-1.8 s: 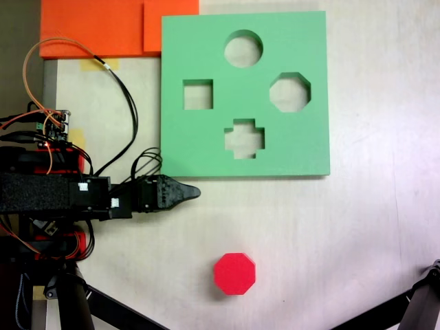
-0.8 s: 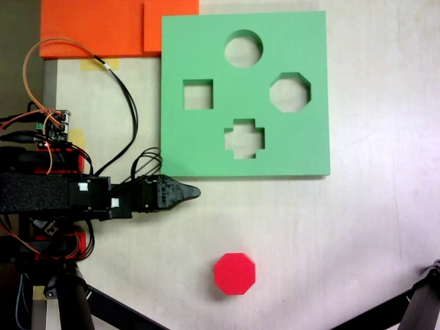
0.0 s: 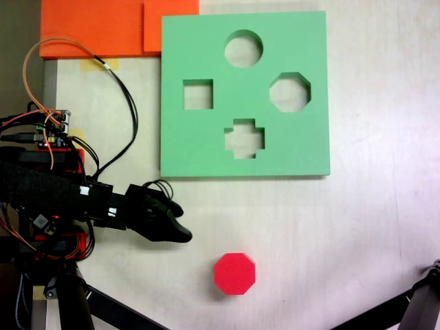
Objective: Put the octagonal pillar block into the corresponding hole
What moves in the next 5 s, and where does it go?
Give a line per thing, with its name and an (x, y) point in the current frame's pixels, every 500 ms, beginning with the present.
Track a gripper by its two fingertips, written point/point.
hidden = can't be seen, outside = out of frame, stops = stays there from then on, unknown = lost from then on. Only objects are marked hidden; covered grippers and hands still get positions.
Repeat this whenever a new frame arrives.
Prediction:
red octagonal pillar block: (235, 273) (235, 273) (235, 273) (235, 273) (235, 273) (235, 273) (235, 269) (231, 260) (227, 225) (232, 161) (249, 123)
black robot gripper: (190, 237)/(182, 213) (164, 253)/(168, 219) (177, 276)/(184, 232) (205, 291)/(213, 240) (228, 302)/(236, 247) (232, 304)/(238, 249) (233, 296)/(238, 249) (227, 278)/(233, 239) (219, 241)/(226, 202) (223, 178)/(229, 138) (238, 139)/(249, 100)

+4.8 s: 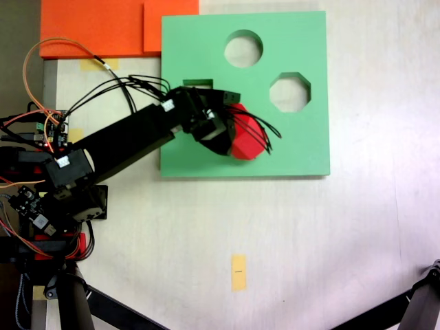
red octagonal pillar block: (241, 131) (261, 109) (280, 87) (286, 88) (286, 87) (278, 82) (261, 92) (268, 93) (281, 90) (287, 89) (290, 89)
black robot gripper: (232, 148)/(241, 109) (247, 124)/(260, 88) (263, 100)/(278, 67) (267, 99)/(284, 66) (266, 96)/(285, 64) (258, 91)/(278, 58) (245, 101)/(265, 69) (253, 102)/(273, 70) (266, 99)/(286, 67) (272, 99)/(290, 67) (276, 98)/(295, 66)

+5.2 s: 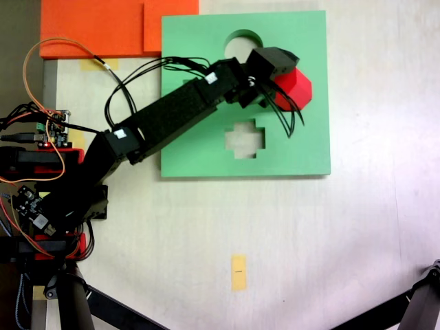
black robot gripper: (278, 98)/(298, 65) (279, 99)/(299, 68) (277, 104)/(300, 69) (273, 110)/(299, 68) (261, 121)/(284, 64) (245, 145)/(240, 87) (227, 200)/(216, 170) (215, 200)/(211, 200) (199, 188)/(197, 189) stops

